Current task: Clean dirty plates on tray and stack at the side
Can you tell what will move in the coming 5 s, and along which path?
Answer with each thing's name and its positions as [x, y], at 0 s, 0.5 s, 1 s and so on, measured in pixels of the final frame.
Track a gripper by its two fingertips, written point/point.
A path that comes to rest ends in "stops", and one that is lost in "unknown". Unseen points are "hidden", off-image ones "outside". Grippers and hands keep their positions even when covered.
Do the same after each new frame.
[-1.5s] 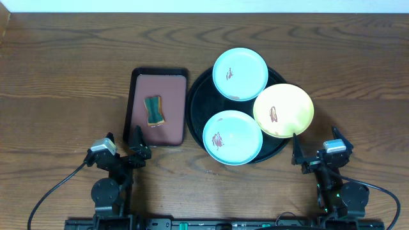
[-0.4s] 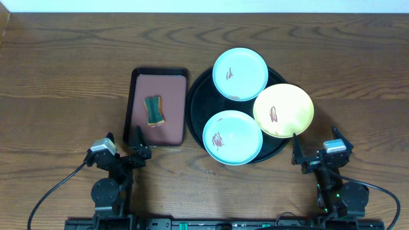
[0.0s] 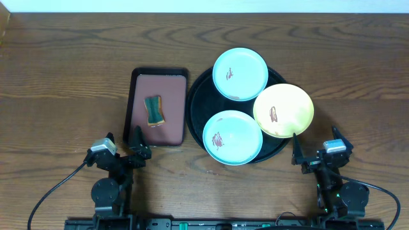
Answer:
green and orange sponge: [154, 111] [154, 111] [154, 111] [154, 111] [154, 112] [154, 113] [155, 114] [156, 116] [155, 117] [160, 108] [187, 69]
robot's left gripper: [111, 135]/[137, 128] [107, 129]/[135, 123] [106, 109]/[137, 99] [132, 117]/[157, 109] [152, 124]/[156, 123] [143, 116]/[158, 112] [150, 110]/[151, 109] [138, 116]/[154, 113] [153, 116]/[156, 116] [153, 100]/[154, 100] [190, 63]/[192, 63]
robot's right gripper: [294, 134]/[330, 127] [285, 138]/[319, 126] [295, 111]/[330, 103] [285, 98]/[310, 98] [274, 109]/[290, 107] [273, 107]/[293, 105] [273, 108]/[294, 106] [272, 100]/[295, 96] [271, 76]/[290, 74] [263, 70]/[281, 69] [262, 76]/[272, 76]

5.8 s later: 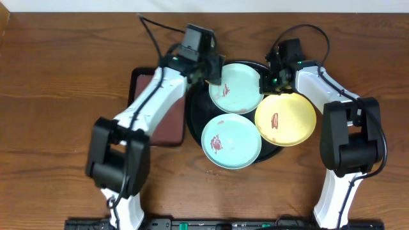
green and orange sponge: [215, 70] [221, 81] [226, 89] [230, 87] [233, 89] [209, 87] [188, 85] [167, 96] [154, 107] stops
light blue plate: [236, 88] [237, 89] [238, 89] [238, 90] [238, 90] [236, 91] [235, 91] [235, 91] [235, 91] [230, 86] [183, 77]
robot's left gripper: [215, 66]/[216, 66] [239, 89]/[240, 89] [212, 85]/[213, 85] [232, 81]/[233, 81] [228, 89]/[229, 89] [202, 87]/[203, 87] [192, 76]/[193, 76] [153, 99]/[159, 98] [140, 96]/[160, 91] [119, 97]/[149, 88] [118, 97]/[149, 88]
robot's right gripper: [262, 88]/[262, 88] [262, 89]/[262, 89] [262, 89]/[262, 89] [263, 90]/[263, 90] [263, 90]/[263, 90] [260, 91]/[260, 91] [261, 91]/[261, 91] [261, 91]/[261, 91] [261, 91]/[261, 91] [260, 75]/[260, 75] [210, 58]/[210, 58]

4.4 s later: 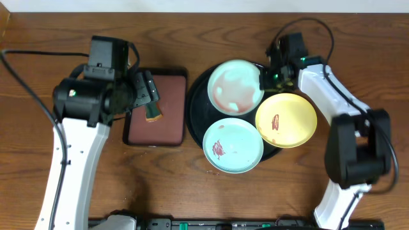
light blue plate: [236, 88] [189, 78] [167, 68] [166, 59] [167, 56] [178, 67] [221, 66] [242, 68] [242, 76] stops
robot's right gripper: [261, 82]/[261, 82] [218, 57]/[218, 57] [192, 56]/[192, 56] [190, 50]/[190, 50] [192, 48]/[192, 48] [196, 58]/[196, 58] [246, 60]/[246, 60] [272, 69]/[272, 69] [261, 73]/[270, 75] [263, 98]/[275, 100] [253, 141]/[265, 141]

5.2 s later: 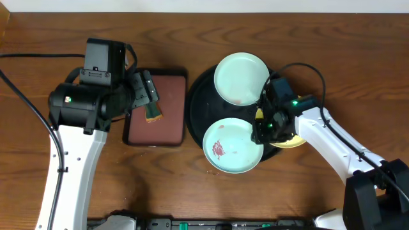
light blue plate: [242, 79] [242, 79] [240, 78] [218, 72] [188, 62] [177, 56] [171, 53] [171, 53] [216, 57] [304, 66] [358, 111]
robot's right gripper: [252, 138]/[264, 138] [261, 81]/[273, 82] [265, 78]/[265, 78] [268, 55]/[268, 55] [205, 51]/[205, 51] [199, 45]/[199, 45] [194, 47]/[194, 47] [194, 46]/[194, 46] [241, 58]/[241, 58] [341, 85]/[341, 85] [384, 135]/[384, 135]

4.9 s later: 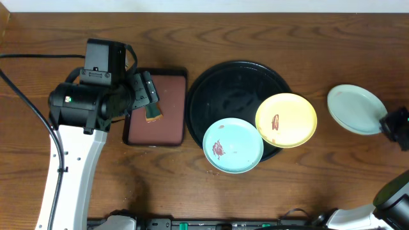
light blue plate: [358, 109] [357, 119] stops
yellow plate: [286, 120] [286, 120] [286, 120] [284, 111] [265, 79] [233, 90] stops
robot's left gripper: [118, 97]/[149, 88] [118, 97]/[149, 88] [118, 97]/[149, 88] [118, 97]/[149, 88] [118, 97]/[149, 88] [118, 97]/[149, 88] [121, 95]/[152, 85] [128, 96]/[151, 89] [150, 117]/[155, 116] [143, 110]/[156, 108] [146, 109]/[156, 108]
robot's right gripper: [383, 128]/[383, 128] [379, 126]/[388, 143] [328, 113]/[343, 121] [314, 124]/[314, 124] [290, 76]/[290, 76] [258, 92]/[265, 93] [269, 65]/[279, 65] [269, 74]/[279, 74] stops

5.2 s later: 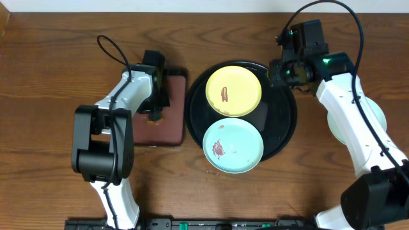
green and orange sponge: [155, 112] [162, 112] [168, 112] [177, 100] [209, 86] [230, 87] [230, 91] [221, 88] [240, 95] [232, 91] [228, 89]
robot's left gripper: [154, 109]/[155, 109] [155, 110]/[168, 107] [166, 115]/[167, 115] [172, 93]/[173, 93] [212, 78]/[213, 78] [235, 87]/[236, 87] [227, 90]/[228, 90] [216, 86]/[217, 86] [237, 98]/[238, 97] [210, 88]/[211, 88] [207, 87]/[208, 87]
robot's right gripper: [268, 74]/[279, 74] [268, 74]/[279, 74] [267, 70]/[279, 70] [259, 70]/[266, 69] [255, 89]/[258, 89] [260, 96]/[260, 96] stops

